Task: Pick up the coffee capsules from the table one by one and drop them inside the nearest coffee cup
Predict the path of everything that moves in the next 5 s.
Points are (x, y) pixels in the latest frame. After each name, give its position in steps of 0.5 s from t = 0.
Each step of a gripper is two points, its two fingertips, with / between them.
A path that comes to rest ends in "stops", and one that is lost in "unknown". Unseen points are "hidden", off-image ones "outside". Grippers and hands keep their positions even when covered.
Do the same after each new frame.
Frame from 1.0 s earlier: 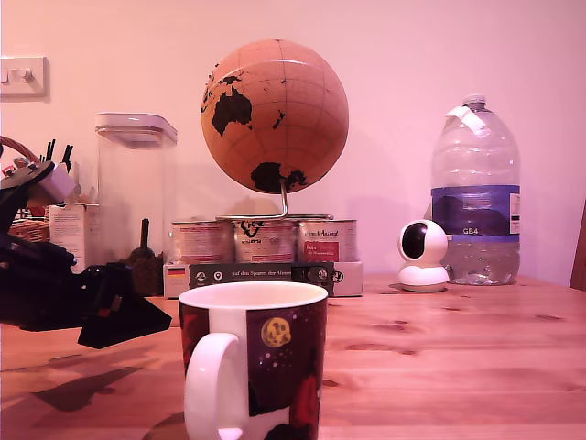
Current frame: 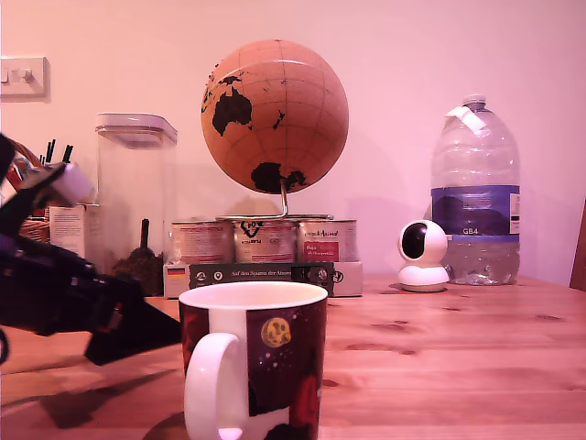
gripper: (157, 323)/(190, 334) (193, 327)/(224, 342) (214, 324)/(245, 336) (227, 312)/(259, 323) (236, 325)/(268, 336) (250, 318)/(282, 327) (251, 333)/(284, 342) (257, 334)/(277, 339) (262, 333)/(274, 336) (265, 337)/(275, 340) (264, 217)/(273, 215)

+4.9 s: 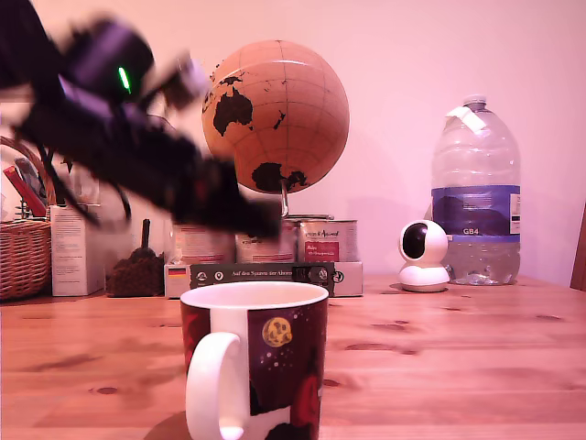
dark purple coffee capsule: (264, 220) (237, 124) (201, 146) (176, 164) (219, 216) (256, 234) (246, 238) (237, 241) hidden hidden hidden
gripper: (267, 238)/(276, 238) (240, 146)/(248, 141) (201, 164)/(207, 155) (181, 197)/(183, 185) (220, 255)/(227, 248) (251, 263)/(262, 257) (232, 265)/(243, 260) (221, 274)/(236, 267) (219, 273)/(249, 259) (260, 237)/(266, 234) (270, 180)/(271, 180)

